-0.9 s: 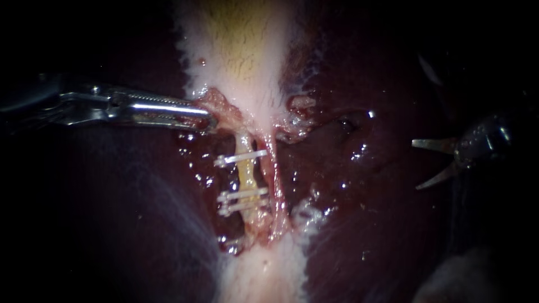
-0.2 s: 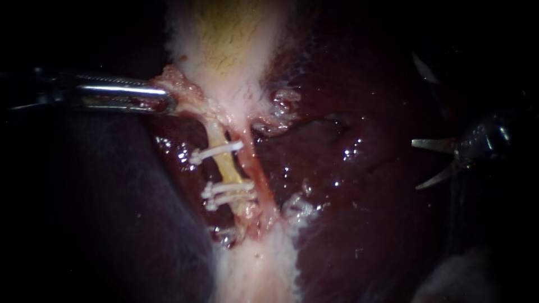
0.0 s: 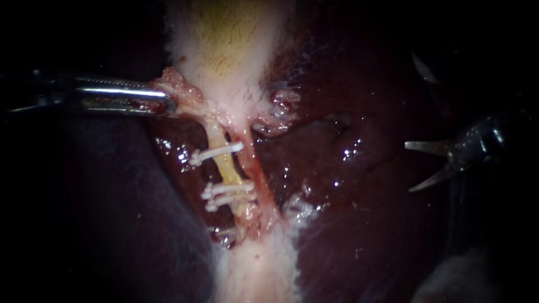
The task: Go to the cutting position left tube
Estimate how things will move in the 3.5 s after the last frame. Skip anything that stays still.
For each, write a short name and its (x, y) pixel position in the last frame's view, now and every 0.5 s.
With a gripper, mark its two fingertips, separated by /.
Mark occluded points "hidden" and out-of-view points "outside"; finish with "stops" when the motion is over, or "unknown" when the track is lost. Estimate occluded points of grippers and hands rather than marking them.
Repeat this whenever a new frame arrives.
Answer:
yellowish tube with white clips: (227, 172) (227, 172) (226, 173) (224, 173) (221, 174) (213, 177) (204, 176) (198, 178)
right gripper: (405, 145)/(409, 191) (318, 159)/(322, 204) (258, 167)/(260, 211) (240, 166)/(237, 209) (221, 165)/(214, 207) (192, 173)/(192, 215) (168, 173)/(170, 213) (156, 175)/(157, 213)

